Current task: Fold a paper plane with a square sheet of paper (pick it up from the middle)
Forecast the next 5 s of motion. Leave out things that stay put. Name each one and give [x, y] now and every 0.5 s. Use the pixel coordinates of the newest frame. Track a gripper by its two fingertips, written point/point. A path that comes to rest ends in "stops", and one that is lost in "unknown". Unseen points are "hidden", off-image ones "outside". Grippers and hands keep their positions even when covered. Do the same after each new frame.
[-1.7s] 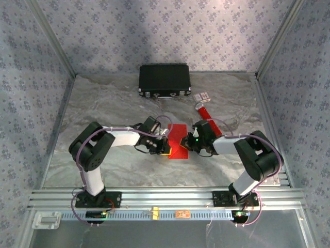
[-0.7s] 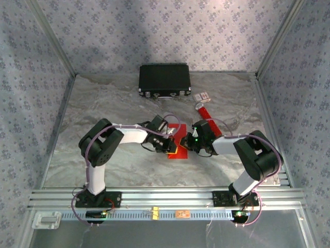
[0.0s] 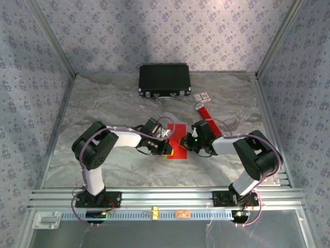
robot's left gripper: [172, 154]/[172, 154] [170, 152]/[171, 152] [172, 156]/[173, 156] [170, 157]/[171, 157] [166, 159]/[166, 159] [172, 143]/[173, 143] [170, 148]/[170, 148] stops
robot's right gripper: [180, 144]/[180, 144] [180, 144]/[180, 144] [180, 144]/[180, 144] [180, 144]/[180, 144] [180, 143]/[180, 143] [182, 140]/[184, 141] [183, 147]/[186, 149] [182, 150]/[186, 153] [179, 149]/[185, 152] [178, 142]/[183, 145] [179, 139]/[183, 142]

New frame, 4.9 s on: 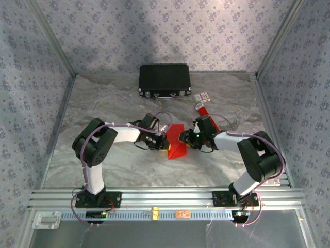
red folded paper: [176, 141] [177, 141] [177, 141] [186, 138] [191, 137] [194, 137] [191, 139] [187, 141] [183, 144] [175, 146] [175, 146]
robot's left gripper: [169, 149]/[170, 149] [169, 149]/[170, 149] [166, 148]/[169, 148] [163, 142]/[166, 141] [159, 140]/[162, 139] [141, 132]/[151, 129] [123, 128]/[136, 123] [120, 133]/[131, 125] [113, 134]/[124, 124] [120, 135]/[128, 127] [138, 143]/[146, 136]
robot's right gripper: [179, 139]/[184, 142] [180, 139]/[183, 140] [182, 139]/[182, 140] [189, 136]/[190, 136] [195, 136]/[196, 137] [197, 133]/[197, 134] [199, 134]/[200, 134] [195, 132]/[195, 132] [179, 139]/[180, 139] [166, 139]/[175, 138] [178, 141]/[179, 142]

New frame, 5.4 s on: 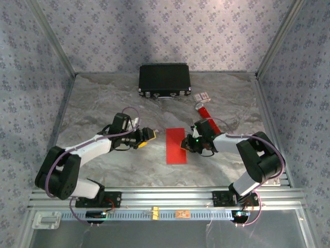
robot's left gripper: [147, 142]/[155, 137] [160, 144]/[166, 140] [164, 146]/[168, 142] [166, 145]/[170, 142] [164, 147]/[169, 144] [164, 147]/[169, 144] [166, 148]/[170, 146] [167, 148]/[171, 145] [165, 146]/[170, 143] [165, 148]/[170, 145] [166, 148]/[170, 146]

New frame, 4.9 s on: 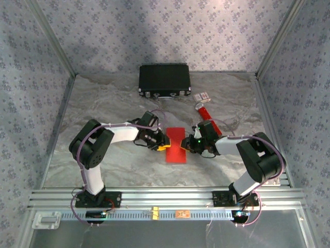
red folded paper: [175, 146] [176, 146] [176, 146] [175, 146] [175, 146] [176, 146] [175, 145] [170, 143] [168, 141] stops
robot's left gripper: [166, 148]/[170, 146] [167, 148]/[169, 146] [165, 147]/[169, 145] [164, 147]/[168, 144] [166, 150]/[170, 147] [167, 149]/[170, 147] [169, 147]/[169, 147] [161, 146]/[161, 146] stops
robot's right gripper: [181, 146]/[182, 147] [181, 146]/[182, 147] [181, 146]/[182, 147] [180, 146]/[182, 147] [180, 146]/[182, 147] [180, 146]/[182, 147] [180, 146]/[182, 147] [173, 143]/[181, 142] [161, 161]/[167, 153] [162, 158]/[167, 151] [162, 156]/[166, 151]

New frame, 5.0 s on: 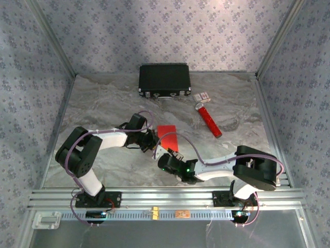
red folded paper: [168, 142] [168, 141] [168, 141] [168, 140] [167, 141] [166, 143] [164, 146] stops
robot's left gripper: [161, 145]/[161, 145] [162, 145]/[162, 145] [162, 144]/[162, 144] [162, 144]/[162, 144] [153, 140]/[157, 136] [153, 134]/[157, 131] [162, 133]/[164, 131] [162, 140]/[163, 140] stops
robot's right gripper: [162, 156]/[166, 151] [163, 155]/[166, 152] [164, 155]/[165, 153] [164, 155]/[164, 154] [164, 153]/[164, 153] [163, 156]/[163, 155] [161, 160]/[162, 159] [163, 157]/[163, 157] [165, 153]/[165, 153] [167, 153]/[167, 153] [168, 151]/[168, 151]

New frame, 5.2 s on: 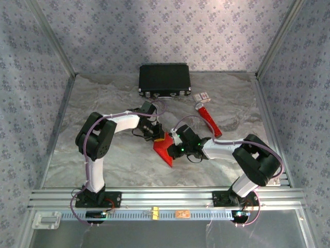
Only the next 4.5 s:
robot's left gripper: [163, 140]/[164, 140] [163, 140]/[164, 139] [163, 140]/[164, 139] [163, 139]/[164, 139] [163, 138]/[165, 138] [159, 127]/[161, 126] [161, 146]/[161, 146] [164, 148]/[164, 148] stops

